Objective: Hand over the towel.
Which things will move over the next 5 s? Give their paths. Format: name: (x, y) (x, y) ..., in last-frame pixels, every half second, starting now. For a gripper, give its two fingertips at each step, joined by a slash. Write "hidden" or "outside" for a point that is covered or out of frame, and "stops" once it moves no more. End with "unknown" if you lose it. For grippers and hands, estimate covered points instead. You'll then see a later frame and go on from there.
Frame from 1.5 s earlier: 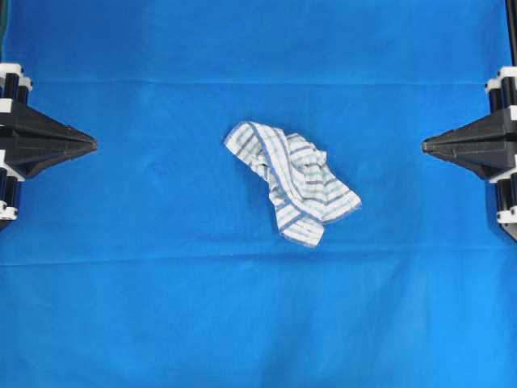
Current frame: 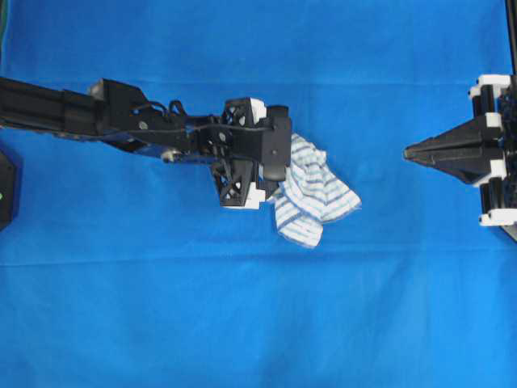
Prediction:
blue-striped white towel: (293, 181) (303, 178) (312, 176) (300, 179) (284, 183) (278, 183) (248, 178) (246, 175) (250, 178) stops
robot's left gripper: (290, 138)/(288, 190) (286, 157)/(285, 178) (303, 151)/(302, 163) (266, 156)/(265, 170) (260, 154)/(259, 168) (260, 154)/(258, 168) (260, 154)/(259, 168) (260, 157)/(258, 171) (260, 160)/(258, 174) (256, 152)/(252, 185) (183, 113)/(175, 196)
robot's right gripper: (402, 174)/(400, 156) (402, 174)/(400, 156) (402, 173)/(400, 154) (402, 172)/(400, 154) (390, 173)/(388, 155) (316, 244)/(305, 174) (232, 257)/(226, 189) (223, 252)/(218, 194) (221, 230)/(220, 209) stops

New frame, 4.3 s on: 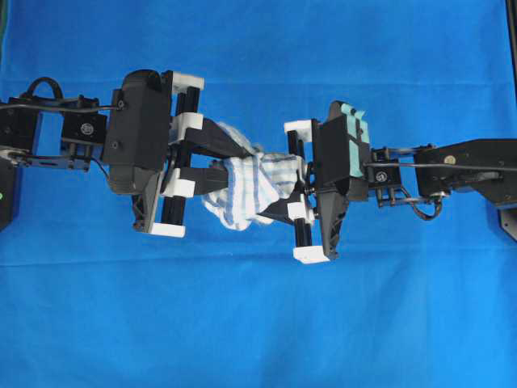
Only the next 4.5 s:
blue-striped white towel: (250, 178) (248, 179) (248, 179) (243, 176) (236, 173) (230, 171) (226, 170) stops
robot's left gripper: (259, 161)/(257, 175) (216, 120)/(207, 200) (140, 106)/(132, 190) (147, 110)/(138, 193) (148, 108)/(140, 190) (148, 105)/(141, 187) (148, 105)/(141, 187) (148, 104)/(141, 187) (147, 103)/(140, 185) (75, 99)/(68, 180)
robot's right gripper: (222, 230)/(220, 209) (222, 229)/(220, 208) (222, 229)/(220, 208) (236, 215)/(236, 197) (246, 215)/(248, 200) (249, 216)/(251, 193) (246, 214)/(250, 159) (293, 186)/(291, 115) (311, 184)/(308, 111) (396, 178)/(392, 104)

